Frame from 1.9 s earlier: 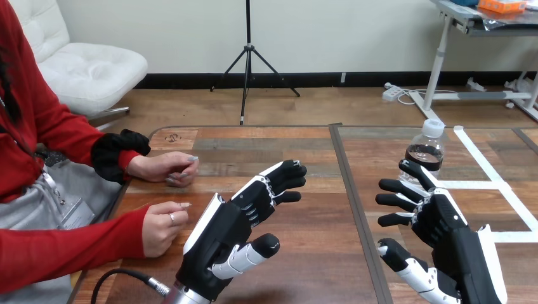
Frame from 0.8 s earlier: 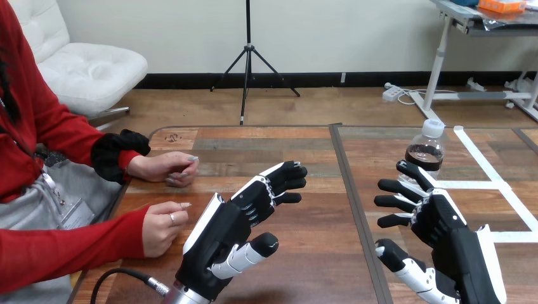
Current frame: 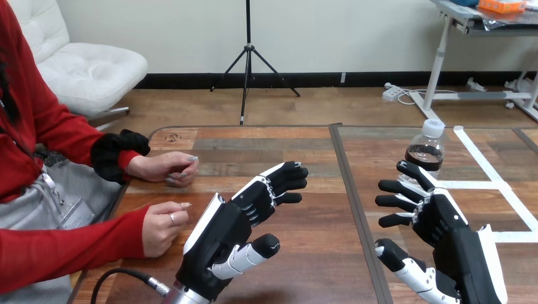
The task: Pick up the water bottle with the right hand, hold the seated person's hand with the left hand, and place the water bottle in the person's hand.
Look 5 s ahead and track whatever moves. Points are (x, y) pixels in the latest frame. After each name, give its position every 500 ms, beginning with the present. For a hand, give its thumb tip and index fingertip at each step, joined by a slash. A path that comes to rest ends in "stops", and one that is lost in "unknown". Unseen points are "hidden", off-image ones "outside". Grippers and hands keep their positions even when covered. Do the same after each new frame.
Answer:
right robot hand: (380, 247)/(400, 165) (379, 248)/(399, 165) (381, 247)/(402, 165) (403, 237)/(427, 155) (430, 218)/(458, 134) (450, 190)/(479, 110) (462, 161)/(492, 88) (475, 133)/(505, 66) (462, 140)/(493, 88) (449, 148)/(481, 110) (428, 168)/(457, 139)

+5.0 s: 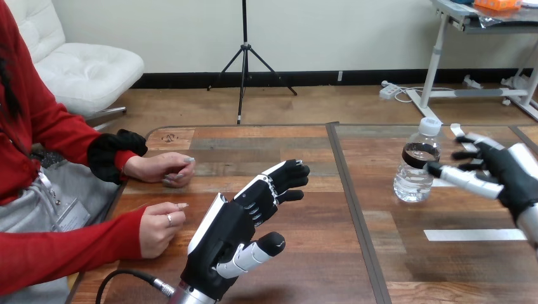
left robot hand: (278, 242)/(301, 163) (278, 243)/(302, 163) (277, 244)/(301, 163) (275, 244)/(300, 162) (273, 245)/(299, 162) (271, 246)/(297, 163) (268, 249)/(295, 164) (265, 249)/(292, 164) (258, 248)/(285, 160) (255, 248)/(282, 160) (252, 249)/(279, 161)
right robot hand: (428, 168)/(457, 139) (415, 187)/(445, 159) (409, 188)/(440, 161) (408, 178)/(440, 150) (406, 169)/(440, 139) (406, 165)/(441, 137) (407, 167)/(442, 139) (408, 166)/(442, 139) (408, 160)/(444, 135) (409, 153)/(447, 129) (408, 148)/(446, 125)

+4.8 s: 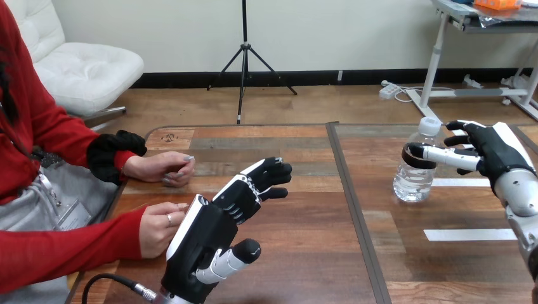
clear water bottle with black band: (419, 163) (416, 163) (412, 163) (405, 164) (396, 165) (386, 167) (378, 168) (374, 167) (367, 167) (361, 168) (355, 175)
left robot hand: (254, 249)/(281, 160) (249, 250)/(277, 162) (244, 252)/(273, 164) (241, 253)/(271, 166) (242, 255)/(272, 167) stops
right robot hand: (409, 149)/(448, 126) (406, 147)/(442, 122) (402, 144)/(436, 119) (398, 143)/(429, 117) (391, 144)/(420, 116) (385, 145)/(411, 116) (379, 145)/(403, 115) (373, 145)/(395, 114) (363, 147)/(384, 115) (356, 151)/(377, 117) (355, 154)/(378, 119)

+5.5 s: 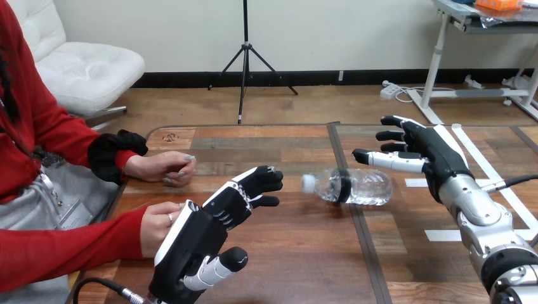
left robot hand: (240, 257)/(273, 169) (240, 258)/(273, 170) (239, 259)/(273, 171) (240, 261)/(274, 172) (242, 263)/(275, 173) (247, 269)/(278, 178) (253, 276)/(282, 186) (257, 283)/(283, 192) (261, 290)/(284, 198) (265, 294)/(285, 203) (268, 295)/(286, 207)
right robot hand: (355, 155)/(382, 120) (356, 158)/(383, 125) (358, 161)/(384, 129) (358, 164)/(384, 131) (361, 180)/(383, 139) (368, 197)/(385, 149) (377, 208)/(388, 158) (383, 218)/(393, 166) (390, 227)/(398, 173) (391, 234)/(398, 178) (384, 236)/(391, 180)

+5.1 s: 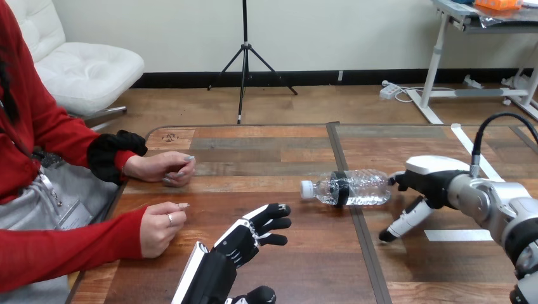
clear water bottle with black band: (348, 188) (344, 188) (340, 187) (340, 187) (340, 187) (340, 187) (340, 187) (340, 187) (340, 187) (339, 187) (334, 188)
left robot hand: (268, 295)/(286, 207) (273, 297)/(289, 207) (274, 295)/(289, 207) (276, 296)/(290, 207) (277, 296)/(290, 207) (277, 296)/(289, 207) (279, 296)/(291, 206) (283, 298)/(294, 207) (287, 301)/(296, 208) (289, 303)/(297, 210) (283, 303)/(292, 211)
right robot hand: (382, 237)/(390, 180) (375, 226)/(382, 169) (370, 219)/(376, 160) (367, 204)/(374, 145) (364, 190)/(371, 131) (361, 179)/(366, 119) (358, 177)/(362, 118) (357, 184)/(360, 125) (358, 197)/(357, 138) (357, 209)/(352, 150) (351, 215)/(345, 155)

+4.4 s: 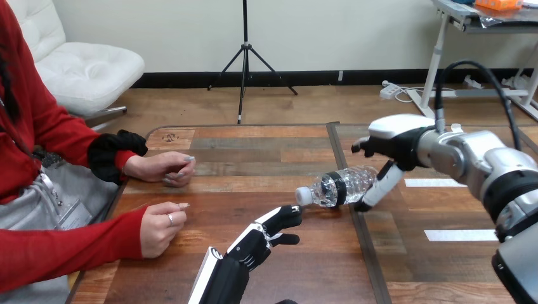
clear water bottle with black band: (340, 187) (335, 188) (328, 190) (314, 198) (300, 205) (294, 211) (296, 213) (298, 215) (303, 215) (306, 214) (309, 207)
left robot hand: (290, 303)/(298, 210) (284, 303)/(293, 210) (280, 303)/(289, 211) stops
right robot hand: (358, 207)/(354, 149) (352, 214)/(346, 154) (345, 221)/(338, 161) (334, 232)/(327, 172) (323, 243)/(316, 183) (324, 244)/(315, 188) (330, 245)/(318, 190) (336, 246)/(322, 191) (334, 245)/(330, 194) (333, 244)/(337, 196) (331, 238)/(342, 192)

